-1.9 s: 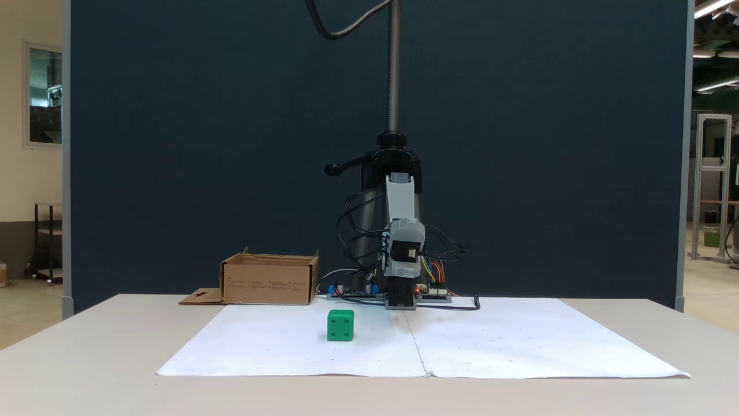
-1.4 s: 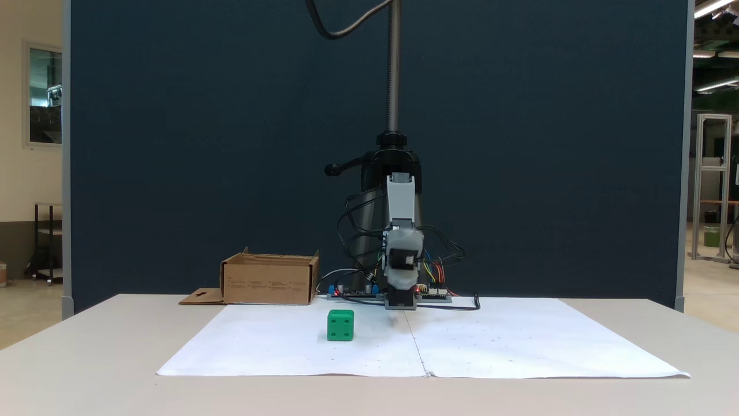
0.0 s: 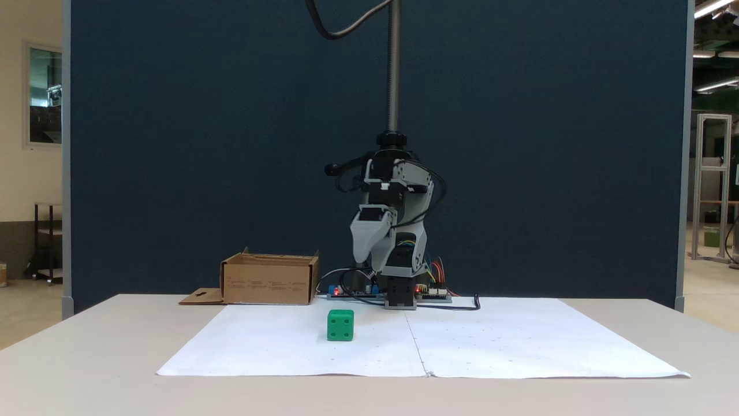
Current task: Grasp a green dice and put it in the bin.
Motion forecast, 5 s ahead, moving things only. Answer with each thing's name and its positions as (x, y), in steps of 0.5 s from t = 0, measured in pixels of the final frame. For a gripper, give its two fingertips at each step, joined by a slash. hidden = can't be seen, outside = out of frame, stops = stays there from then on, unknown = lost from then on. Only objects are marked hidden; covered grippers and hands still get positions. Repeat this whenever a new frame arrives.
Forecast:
gripper: (342, 224)/(355, 247) (317, 212)/(342, 234) (322, 258)/(351, 270) (317, 269)/(346, 282) (312, 286)/(339, 298) (303, 300)/(331, 311) (300, 316)/(329, 324) (296, 325)/(326, 332) (283, 334)/(318, 339) (278, 332)/(313, 340) (287, 337)/(311, 342)

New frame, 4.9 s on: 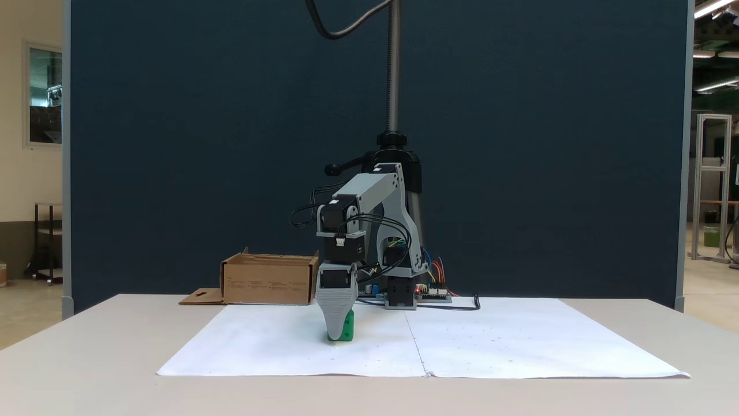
green dice: (341, 325) (335, 322) (285, 251) (269, 246) (258, 244) (263, 254) hidden hidden hidden hidden hidden
gripper: (281, 333)/(312, 341) (285, 324)/(304, 332) (228, 202)/(241, 219) (210, 173)/(214, 187) (214, 204)/(220, 217) (219, 221)/(224, 232) (217, 216)/(225, 232) (212, 172)/(221, 193) (239, 119)/(252, 157) (306, 148)/(319, 187) (372, 116)/(377, 157)

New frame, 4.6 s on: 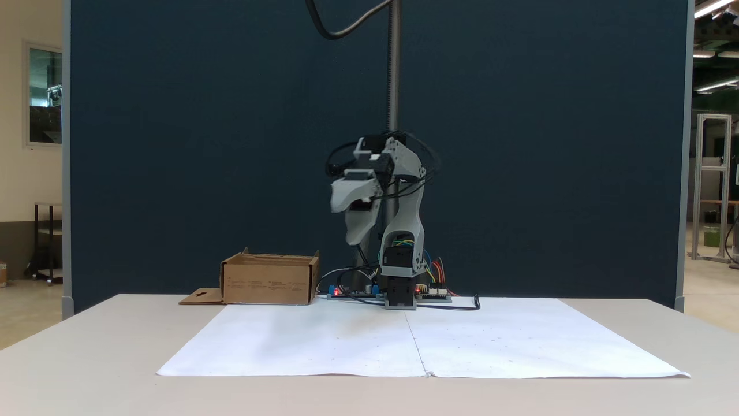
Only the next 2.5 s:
gripper: (323, 143)/(333, 183) (377, 126)/(382, 167) (401, 206)/(404, 244) (403, 229)/(406, 267) (411, 200)/(415, 237) (409, 179)/(413, 214)

